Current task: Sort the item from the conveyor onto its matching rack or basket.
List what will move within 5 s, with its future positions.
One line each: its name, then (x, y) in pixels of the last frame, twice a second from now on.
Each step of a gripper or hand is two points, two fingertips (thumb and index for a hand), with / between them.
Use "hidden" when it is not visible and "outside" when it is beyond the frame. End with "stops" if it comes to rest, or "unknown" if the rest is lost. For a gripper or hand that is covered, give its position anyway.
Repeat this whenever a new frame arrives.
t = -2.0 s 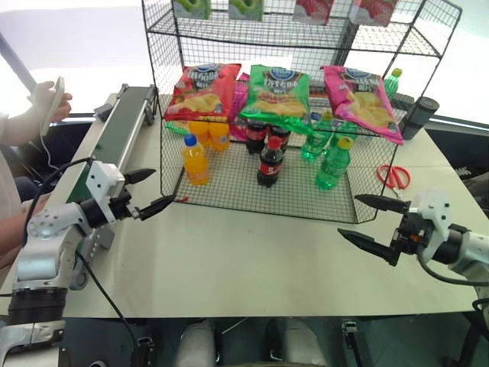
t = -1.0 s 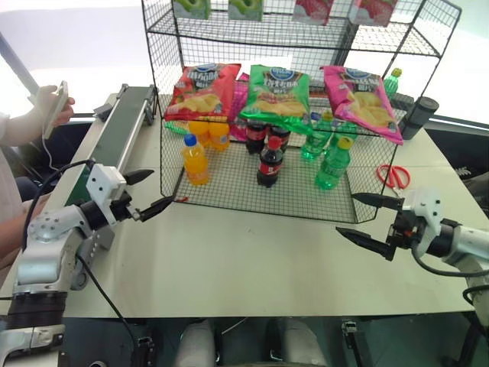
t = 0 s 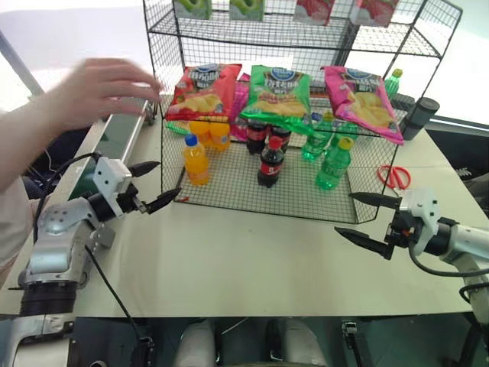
pink chip bag: (363, 102) (362, 102) (358, 105) (222, 115) (63, 102) (101, 41) (108, 69) (114, 96) (115, 119) (104, 139) (92, 160)
white smartphone: hidden (79, 112) (82, 108) hidden hidden hidden hidden hidden (40, 96) stops
left gripper: (160, 163)/(182, 188) (164, 164)/(186, 189) (167, 166)/(188, 191) (169, 169)/(190, 192) (166, 174)/(187, 195) (145, 183)/(168, 203) (130, 186)/(156, 207) (116, 188)/(144, 210) (96, 191)/(127, 215) outside outside
right gripper: (348, 194)/(334, 227) (350, 191)/(335, 224) (348, 195)/(334, 227) (353, 199)/(338, 232) (347, 197)/(333, 231) (324, 192)/(313, 226) (309, 190)/(299, 223) (294, 188)/(284, 220) (270, 188)/(261, 222) (257, 193)/(250, 229) (244, 198)/(239, 236)
hand on the left: outside (83, 95)/(98, 106) (86, 92)/(102, 104) outside outside outside outside outside (41, 70)/(62, 83) stops
hand on the right: (143, 111)/(163, 86) (336, 79)/(343, 64) (344, 79)/(358, 69) (210, 80)/(232, 67) (39, 81)/(50, 67) (88, 52)/(88, 37) (80, 80)/(79, 67) (71, 109)/(69, 97) (42, 161)/(46, 149) (39, 182)/(46, 171) (37, 203)/(47, 192)

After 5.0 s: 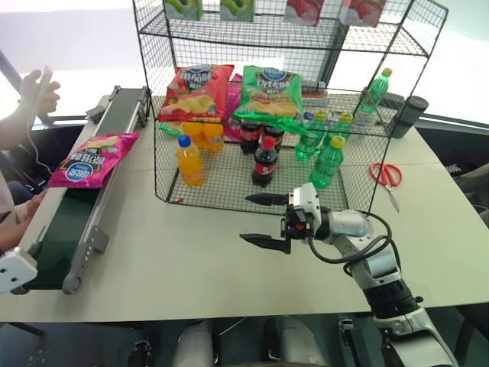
pink chip bag: (92, 160) (78, 187) (67, 215) (65, 199) (70, 180) (86, 177) (212, 206) (229, 188) (238, 189) (281, 188) (328, 151)
white smartphone: (38, 96) (37, 99) (36, 99) (34, 100) (34, 100) (38, 100) (37, 102) (43, 103) (67, 111) (43, 118) (24, 123)
left gripper: outside (21, 210)/(50, 242) (32, 212)/(50, 228) (43, 211)/(52, 214) (45, 196)/(51, 201) (81, 184)/(86, 188) (190, 196)/(194, 200) (205, 178)/(209, 180) (212, 180)/(216, 183) (202, 190)/(208, 204) (205, 180)/(218, 204)
right gripper: (244, 198)/(239, 236) (245, 197)/(239, 233) (248, 196)/(241, 233) (248, 195)/(241, 232) (251, 192)/(244, 228) (263, 187)/(257, 221) (279, 209)/(280, 234) (269, 213)/(267, 236) (263, 218)/(260, 226) (290, 217)/(288, 222) (341, 176)/(340, 178)
hand on the left: (39, 72)/(59, 84) (37, 73)/(57, 86) (36, 74)/(57, 87) (33, 76)/(53, 89) (33, 76)/(54, 89) (37, 77)/(57, 89) (36, 79)/(57, 91) (40, 80)/(60, 93) (70, 92)/(89, 105) (45, 96)/(64, 111) (27, 100)/(45, 115)
hand on the right: (37, 203)/(47, 192) (28, 213)/(35, 203) (29, 209)/(38, 200) (20, 214)/(28, 206) outside outside (32, 209)/(40, 199) (35, 206)/(44, 196) (37, 203)/(45, 193) (37, 203)/(46, 193) (35, 205)/(43, 196)

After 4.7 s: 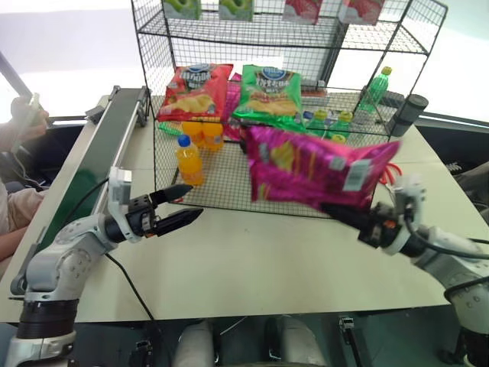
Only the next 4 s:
pink chip bag: (316, 168) (336, 140) (356, 111) (352, 95) (345, 99) (348, 101) (351, 94) stops
white smartphone: (27, 122) (22, 124) (17, 126) (17, 123) (20, 123) (24, 123) (28, 123) stops
left gripper: (193, 186)/(204, 209) (213, 176)/(227, 201) (232, 166)/(251, 193) (229, 164)/(250, 191) (230, 169)/(250, 194) (232, 174)/(252, 200) (233, 176)/(254, 203) stops
right gripper: (321, 202)/(319, 206) (354, 159)/(355, 158) (387, 115)/(391, 110) (378, 106)/(389, 90) (364, 122)/(385, 87) (355, 130)/(378, 93) (352, 120)/(373, 95) (354, 119)/(380, 89) (347, 127)/(377, 89)
hand on the right: (37, 203)/(45, 193) (33, 207)/(41, 198) stops

